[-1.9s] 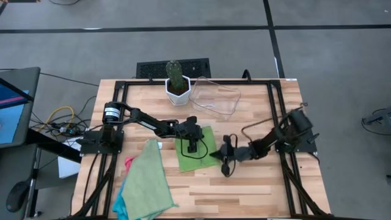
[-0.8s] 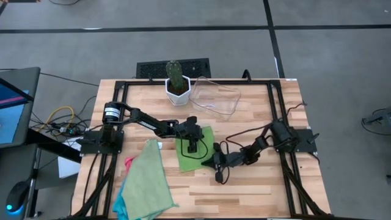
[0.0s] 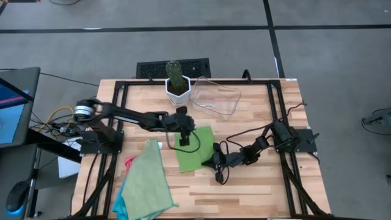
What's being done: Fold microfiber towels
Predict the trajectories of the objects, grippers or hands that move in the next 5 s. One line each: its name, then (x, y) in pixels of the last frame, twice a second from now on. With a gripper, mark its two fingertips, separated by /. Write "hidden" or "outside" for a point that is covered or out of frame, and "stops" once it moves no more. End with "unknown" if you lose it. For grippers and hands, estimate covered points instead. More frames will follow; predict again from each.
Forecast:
robot's left gripper: (195, 127)/(196, 130) (188, 156)/(187, 159) (188, 167)/(186, 171) (185, 172)/(183, 178) (185, 169)/(183, 176) (185, 171)/(184, 172) (185, 171)/(184, 172) (190, 167)/(190, 167) (203, 165)/(203, 166) (208, 164)/(208, 164) (210, 165)/(210, 165)

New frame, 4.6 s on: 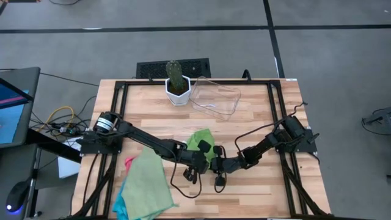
robot's left gripper: (209, 164)/(209, 164) (210, 163)/(210, 163) (211, 164)/(211, 164) (213, 167)/(213, 167) (216, 167)/(216, 167) (219, 164)/(217, 167) (220, 158)/(217, 163) (193, 157)/(190, 162) (189, 156)/(185, 161) (191, 155)/(191, 155) (201, 145)/(201, 145)
robot's right gripper: (204, 169)/(204, 168) (204, 172)/(204, 168) (212, 172)/(212, 168) (218, 168)/(218, 164) stops

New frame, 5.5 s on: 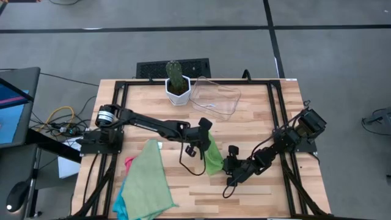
robot's left gripper: (208, 139)/(208, 139) (212, 136)/(212, 137) (216, 135)/(215, 139) (212, 145)/(212, 149) (211, 151)/(211, 151) (213, 145)/(213, 145) (210, 147)/(210, 147) (205, 143)/(205, 143) (209, 148)/(209, 148) (208, 160)/(208, 160) (208, 157)/(208, 157)
robot's right gripper: (219, 168)/(219, 163) (219, 170)/(219, 165) (225, 172)/(225, 166) (222, 170)/(223, 165) (220, 171)/(220, 169) (218, 160)/(219, 158) (215, 170)/(215, 168) (215, 171)/(215, 169) (211, 146)/(211, 145) (209, 140)/(209, 139) (209, 161)/(209, 161)

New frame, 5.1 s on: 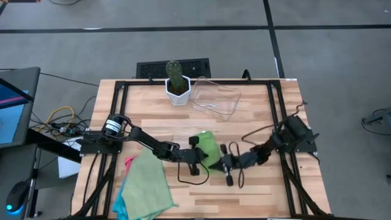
bright green microfiber towel: (208, 152) (208, 151) (209, 152) (210, 153) (210, 153) (210, 153) (212, 155) (216, 163) (221, 173) stops
robot's left gripper: (208, 156)/(208, 156) (208, 150)/(208, 150) (208, 140)/(208, 140) (208, 128)/(208, 129) (202, 122)/(203, 128) (201, 131)/(202, 137) (198, 138)/(200, 143) (200, 152)/(202, 155) (201, 163)/(203, 166) (200, 156)/(201, 159) (203, 149)/(205, 153)
robot's right gripper: (208, 168)/(208, 167) (206, 172)/(206, 172) (207, 170)/(207, 169) (223, 166)/(223, 161) (220, 167)/(223, 160) (221, 171)/(224, 166) (226, 173)/(229, 169) (234, 181)/(238, 177) (237, 174)/(241, 170) (234, 153)/(238, 149) (245, 170)/(247, 166)

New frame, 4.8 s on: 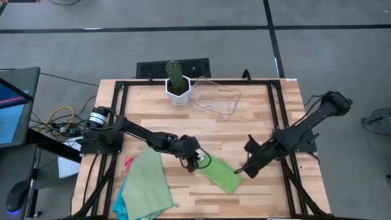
bright green microfiber towel: (219, 174) (219, 174) (219, 172) (216, 165) (211, 157) (212, 157) (211, 157) (211, 157) (211, 156) (211, 150) (214, 121)
robot's left gripper: (199, 155)/(200, 159) (204, 149)/(205, 156) (202, 149)/(204, 157) (199, 145)/(202, 153) (187, 141)/(193, 147) (187, 153)/(194, 159) (189, 155)/(196, 159) (191, 156)/(199, 160) (195, 156)/(199, 159) (198, 155)/(199, 155) (203, 120)/(203, 120)
robot's right gripper: (248, 168)/(251, 165) (239, 178)/(242, 175) (235, 183)/(242, 179) (230, 166)/(237, 160) (233, 153)/(240, 148) (232, 160)/(240, 153) (230, 159)/(239, 152) (225, 159)/(233, 152) (222, 158)/(228, 154) (222, 157)/(223, 157) (221, 129)/(222, 129)

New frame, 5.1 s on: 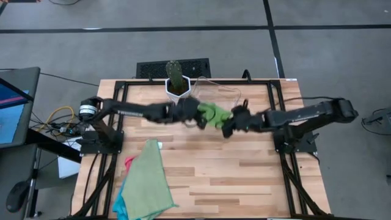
bright green microfiber towel: (215, 116) (218, 100) (218, 94) (218, 95) (220, 98) (222, 101) stops
robot's left gripper: (205, 110)/(205, 110) (206, 90)/(206, 90) (205, 90)/(206, 90) (203, 89)/(207, 92) (202, 88)/(208, 93) (205, 90)/(210, 95) (203, 103)/(206, 111) (186, 105)/(191, 114) (182, 106)/(187, 115) stops
robot's right gripper: (223, 121)/(223, 120) (229, 101)/(229, 101) (229, 102)/(230, 102) (229, 101)/(230, 100) (230, 103)/(235, 101) (236, 101)/(244, 98) (226, 103)/(228, 100) (219, 94)/(220, 94) (217, 101)/(218, 101) (215, 103)/(215, 103) (213, 96)/(213, 96)

